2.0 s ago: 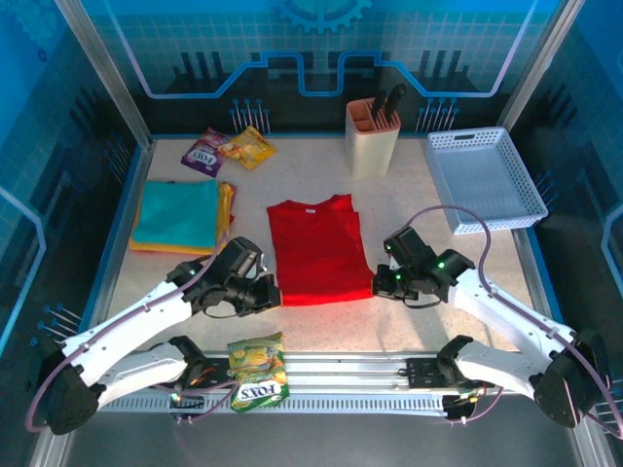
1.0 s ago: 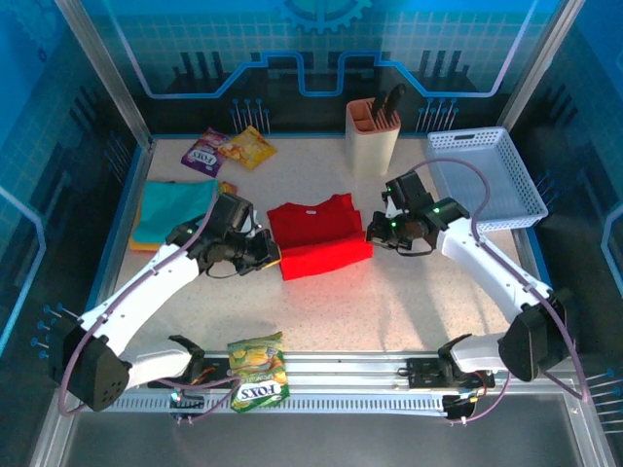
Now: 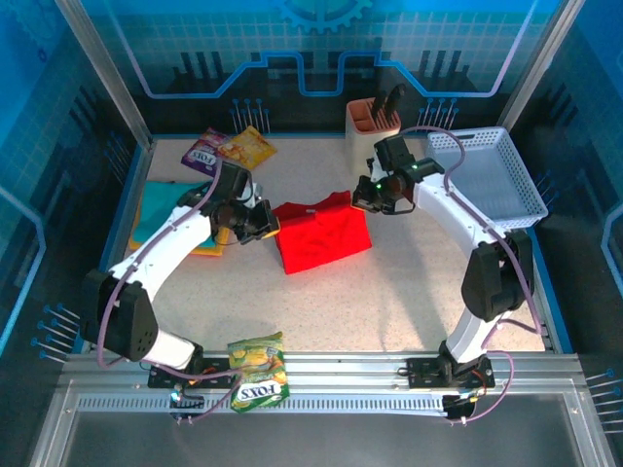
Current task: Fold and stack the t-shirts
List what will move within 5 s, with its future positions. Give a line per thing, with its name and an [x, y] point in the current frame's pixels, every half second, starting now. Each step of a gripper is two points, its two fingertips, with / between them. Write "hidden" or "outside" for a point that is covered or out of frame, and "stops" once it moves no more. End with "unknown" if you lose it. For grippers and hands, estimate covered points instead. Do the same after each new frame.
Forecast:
red t-shirt: [320, 233] [320, 230] [320, 228] [319, 226] [317, 223] [315, 222] [315, 222] [321, 228] [327, 235] [333, 240] [336, 238]
robot's left gripper: [277, 230]/[278, 230] [278, 219]/[278, 218] [276, 214]/[277, 214] [275, 212]/[275, 211] [271, 212]/[272, 212] [248, 204]/[261, 198] [295, 217]/[304, 209] [312, 240]/[318, 234] [306, 251]/[312, 248] [298, 261]/[305, 257] [312, 219]/[319, 214]
robot's right gripper: [355, 205]/[355, 205] [350, 194]/[350, 194] [345, 189]/[345, 189] [342, 187]/[342, 187] [336, 186]/[336, 186] [322, 182]/[342, 189] [320, 190]/[337, 203] [320, 205]/[332, 222] [337, 220]/[346, 239] [347, 228]/[359, 247] [336, 187]/[354, 200]

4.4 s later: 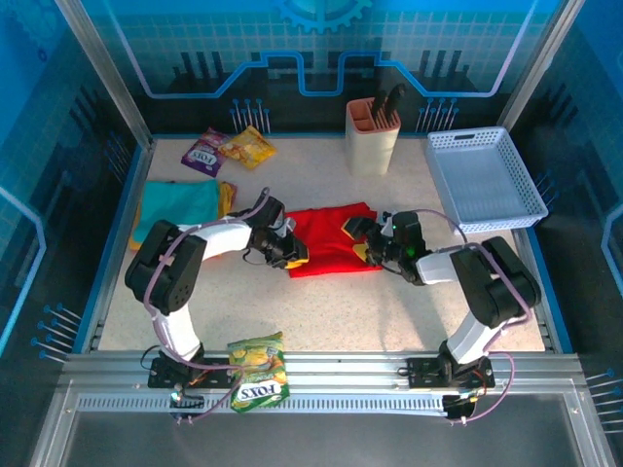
red t-shirt: [332, 240] [335, 239] [339, 237] [342, 235] [342, 235] [342, 235] [342, 235] [339, 235] [332, 235] [315, 233] [262, 224]
robot's left gripper: [301, 263]/[307, 260] [310, 216]/[317, 212] [307, 224]/[313, 219] [273, 219]/[284, 212] [274, 245]/[292, 238] [290, 244]/[308, 239] [298, 243]/[311, 239] [300, 243]/[309, 240] [310, 241]/[311, 240] [279, 226]/[280, 226] [235, 212]/[236, 212]
robot's right gripper: [344, 228]/[354, 247] [341, 188]/[359, 202] [335, 198]/[352, 210] [345, 189]/[364, 201] [364, 187]/[392, 196] [368, 217]/[396, 227] [367, 216]/[394, 228] [374, 219]/[399, 233] stops

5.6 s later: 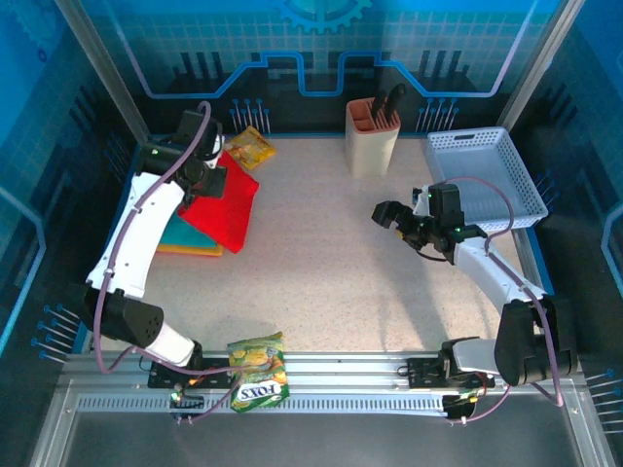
red t-shirt: [221, 200] [208, 198] [198, 197] [192, 201] [188, 205] [184, 210] stops
robot's left gripper: [206, 185]/[207, 185] [192, 179]/[193, 179] [176, 179]/[177, 180] [155, 184]/[156, 184] [149, 188]/[150, 188] [133, 201]/[153, 198] [127, 197]/[165, 188] [161, 207]/[195, 196] [177, 225]/[209, 215] [186, 224]/[220, 219] [192, 208]/[228, 206]
robot's right gripper: [374, 215]/[395, 231] [374, 210]/[395, 226] [374, 208]/[395, 223] [373, 211]/[395, 226] [373, 210]/[395, 226] [372, 211]/[394, 227] [373, 209]/[395, 224] [391, 210]/[423, 217] [404, 226]/[437, 230] [413, 232]/[447, 234] [410, 235]/[444, 232]

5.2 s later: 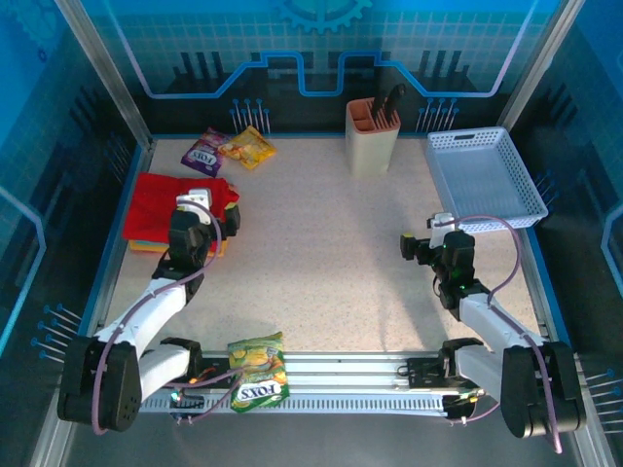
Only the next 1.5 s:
robot's left gripper: [194, 206]/[230, 205] [197, 220]/[231, 221] [199, 221]/[232, 220] [197, 215]/[230, 213]
robot's right gripper: [409, 234]/[443, 230] [407, 230]/[440, 226] [405, 225]/[438, 221] [403, 217]/[435, 213]

